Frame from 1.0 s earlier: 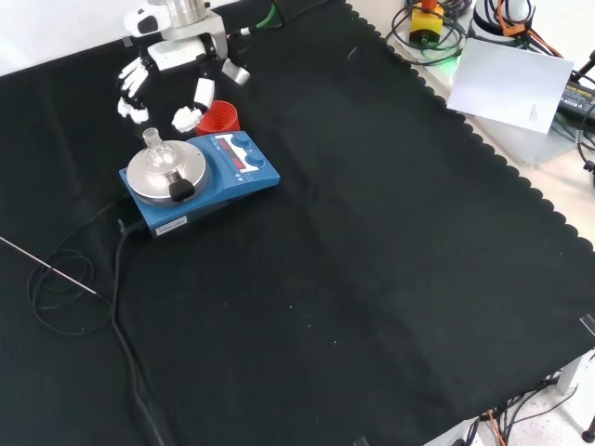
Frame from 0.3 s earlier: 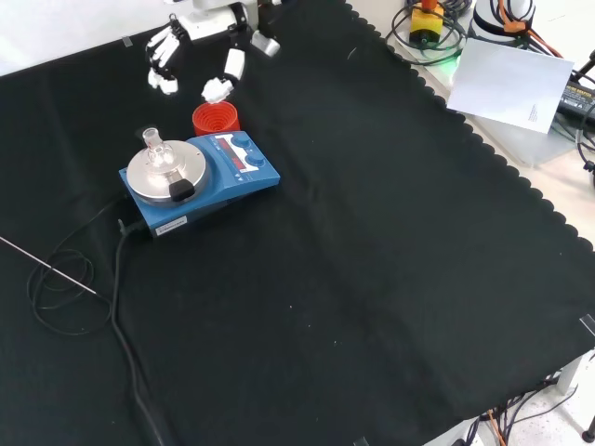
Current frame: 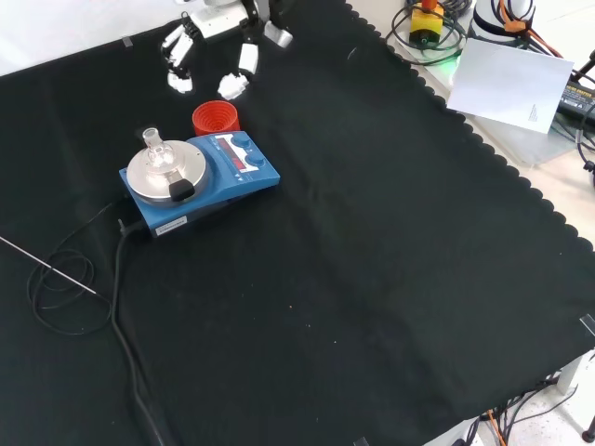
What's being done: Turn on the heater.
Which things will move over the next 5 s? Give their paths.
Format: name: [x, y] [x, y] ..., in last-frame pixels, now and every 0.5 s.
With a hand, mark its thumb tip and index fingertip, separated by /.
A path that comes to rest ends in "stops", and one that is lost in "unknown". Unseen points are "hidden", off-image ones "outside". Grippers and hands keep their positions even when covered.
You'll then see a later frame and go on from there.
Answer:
white five-fingered robot hand: [226, 91]/[183, 87] [260, 91]/[203, 93] [276, 90]/[222, 102] [279, 95]/[230, 117] [285, 101]/[239, 130] [289, 106]/[245, 139] [291, 112]/[249, 146] [293, 113]/[251, 147] [295, 114]/[253, 148] stops

